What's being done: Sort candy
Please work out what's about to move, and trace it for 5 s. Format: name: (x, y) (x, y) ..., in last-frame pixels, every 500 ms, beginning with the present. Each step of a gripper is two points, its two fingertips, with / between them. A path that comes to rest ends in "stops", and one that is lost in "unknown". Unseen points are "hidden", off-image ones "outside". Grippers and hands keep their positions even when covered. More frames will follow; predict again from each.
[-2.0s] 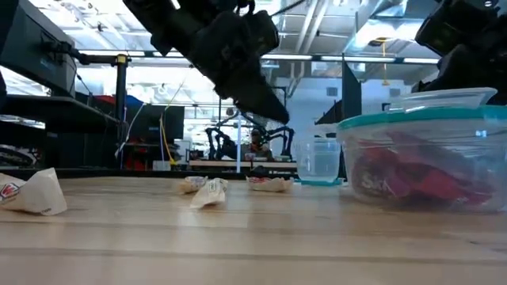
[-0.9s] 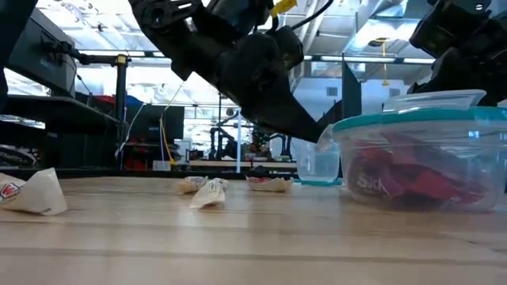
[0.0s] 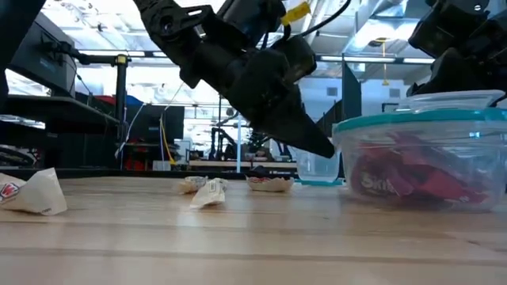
large teal-lidded container of Skittles: (421, 157) (421, 157) (416, 159) (411, 160) (416, 159) (419, 160) (422, 162) (411, 161) (422, 160) (441, 159) (443, 159)
left gripper: (333, 156)/(330, 153) (333, 156)/(331, 152) (336, 155)/(334, 151) (342, 135)/(340, 132) (348, 97)/(345, 94) (341, 97)/(338, 94) (334, 97)/(332, 94) (327, 138)/(324, 135) (324, 155)/(323, 152) (322, 142)/(320, 140) (330, 130)/(328, 127)
right gripper: (398, 111)/(405, 106) (390, 114)/(396, 110) (372, 121)/(378, 119) (388, 120)/(393, 117) (429, 112)/(434, 109) (406, 115)/(411, 113) (383, 119)/(387, 117) (377, 123)/(383, 122) (379, 121)/(384, 119) (386, 116)/(390, 113) (393, 116)/(394, 111)

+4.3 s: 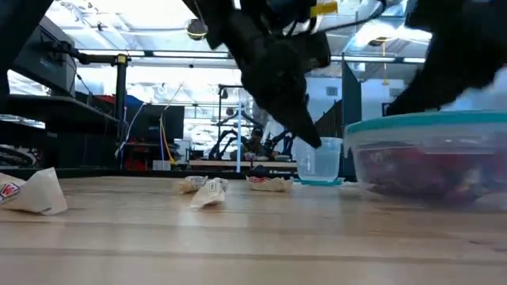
left gripper: (319, 147)/(317, 145) (327, 135)/(325, 132) (335, 122)/(332, 119) (342, 109)/(340, 106) (348, 121)/(346, 118) (354, 133)/(351, 130) (356, 142)/(354, 138) (353, 145)/(351, 142) (350, 149)/(348, 146) (351, 151)/(349, 148) (361, 144)/(359, 140)
right gripper: (383, 116)/(388, 114) (390, 116)/(392, 112) (397, 115)/(396, 109) (404, 115)/(400, 107) (400, 116)/(400, 111) (397, 118)/(400, 114) (394, 119)/(400, 116) (394, 118)/(400, 116) (394, 118)/(399, 116) (392, 117)/(397, 115) (394, 113)/(399, 111)

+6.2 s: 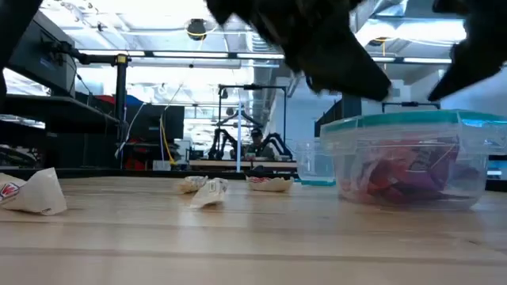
large teal-lidded container of Skittles: (414, 158) (414, 158) (449, 162) (449, 161) (449, 161) (452, 160) (471, 160) (495, 162) stops
beige candy packet: (269, 184) (269, 184) (269, 184) (269, 184) (269, 184) (269, 184) (269, 184) (269, 184) (269, 184) (263, 184) (253, 183)
left gripper: (385, 99)/(388, 92) (310, 142)/(308, 139) (363, 108)/(367, 101) (361, 127)/(364, 121) (359, 147)/(362, 142) (344, 149)/(346, 145) (273, 112)/(273, 109) (202, 114)/(205, 112) (203, 98)/(206, 95) (200, 92)/(203, 89) (195, 96)/(198, 93)
right gripper: (429, 100)/(432, 97) (423, 114)/(429, 112) (425, 96)/(429, 93) (417, 105)/(422, 103) (409, 115)/(415, 112) (409, 119)/(416, 117) (437, 117)/(444, 115) (449, 104)/(456, 102) (326, 127)/(332, 127) (285, 166)/(288, 166) (288, 162)/(287, 157)

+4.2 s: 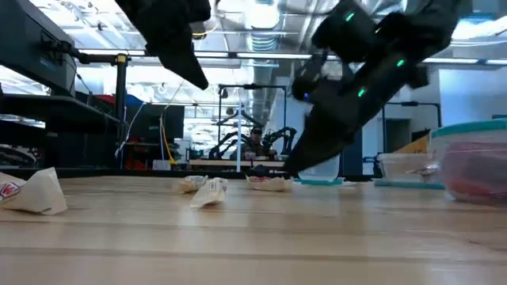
beige candy packet: (269, 184) (259, 183) (253, 183) (251, 182) (267, 150) (308, 105) (322, 135) (318, 173) stops
beige candy packet: (194, 184) (194, 184) (194, 184) (194, 184) (194, 184) (194, 184) (194, 184) (194, 184) (194, 184) (194, 184) (280, 128)
left gripper: (204, 89)/(207, 86) (198, 93)/(201, 90) (188, 98)/(191, 95) (176, 103)/(179, 101) (173, 105)/(175, 103) (173, 105)/(176, 103) (174, 105)/(177, 103) (180, 115)/(184, 110) (183, 154)/(196, 147) (196, 192)/(200, 188) (283, 131)/(284, 127)
right gripper: (284, 169)/(288, 172) (287, 164)/(287, 162) (273, 161)/(271, 155) (249, 171)/(248, 166) (265, 156)/(267, 151) (307, 109)/(305, 105) (323, 111)/(326, 109) (323, 93)/(327, 89) (327, 69)/(323, 59) (330, 66)/(325, 57) (338, 59)/(333, 51)

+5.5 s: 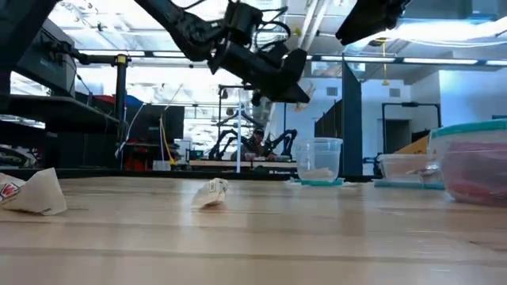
beige candy packet: (305, 98) (324, 164) stops
beige candy packet: (209, 194) (209, 194) (209, 194) (209, 194) (224, 193) (302, 121) (311, 96) (314, 151) (315, 165) stops
beige candy packet: (30, 193) (30, 193) (30, 193) (30, 193) (30, 193) (30, 193) (30, 193) (30, 193) (30, 193) (30, 193) (68, 179)
left gripper: (308, 102)/(307, 98) (298, 112)/(306, 108) (207, 142)/(227, 143) (200, 166)/(243, 161) (216, 193)/(244, 189) (297, 123)/(304, 119) (310, 94)/(311, 91) (271, 99)/(274, 96) (130, 100)/(164, 105) (19, 136)/(78, 145) (47, 176)/(89, 178)
right gripper: (343, 44)/(336, 36) (348, 48)/(342, 40) (357, 48)/(353, 40) (356, 51)/(351, 42) (357, 48)/(353, 40) (359, 49)/(355, 41) (360, 50)/(356, 44) (362, 51)/(358, 46) (364, 50)/(359, 45) (365, 48)/(360, 43) (366, 47)/(361, 40)

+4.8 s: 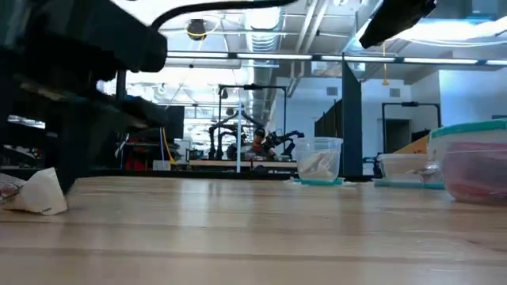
beige candy packet: (318, 173) (318, 173) (318, 173) (318, 173) (317, 173) (311, 172) (303, 170) (266, 131) (238, 136) (213, 155) (189, 174)
beige candy packet: (324, 165) (324, 165) (324, 165) (324, 166) (323, 165) (316, 164) (308, 163) (271, 124) (243, 129) (219, 147) (195, 165)
beige candy packet: (315, 165) (315, 165) (315, 165) (315, 166) (314, 165) (308, 164) (300, 163) (263, 124) (235, 129) (210, 147) (186, 165)
beige candy packet: (30, 193) (125, 158) (311, 70) (317, 135) (316, 161) (310, 161) (301, 161) (264, 121) (236, 125) (211, 143) (187, 160)
small clear plastic container: (318, 160) (318, 160) (318, 160) (318, 160) (317, 158) (309, 156) (300, 155) (265, 113) (237, 116) (213, 133) (189, 150)
left gripper: (0, 190)/(62, 196) (117, 155)/(131, 150) (310, 66)/(311, 63) (313, 105)/(314, 101) (304, 138)/(308, 132) (298, 155)/(303, 149) (295, 157)/(299, 152) (263, 110)/(267, 107) (235, 112)/(239, 109) (209, 130)/(214, 127) (183, 148)/(189, 145)
right gripper: (364, 48)/(360, 41) (368, 45)/(364, 38) (374, 48)/(369, 44) (387, 74)/(379, 65) (390, 76)/(381, 65) (391, 75)/(381, 64) (391, 75)/(381, 64) (385, 76)/(377, 69) (364, 105)/(359, 100) (340, 141)/(339, 136) (315, 177)/(319, 172)

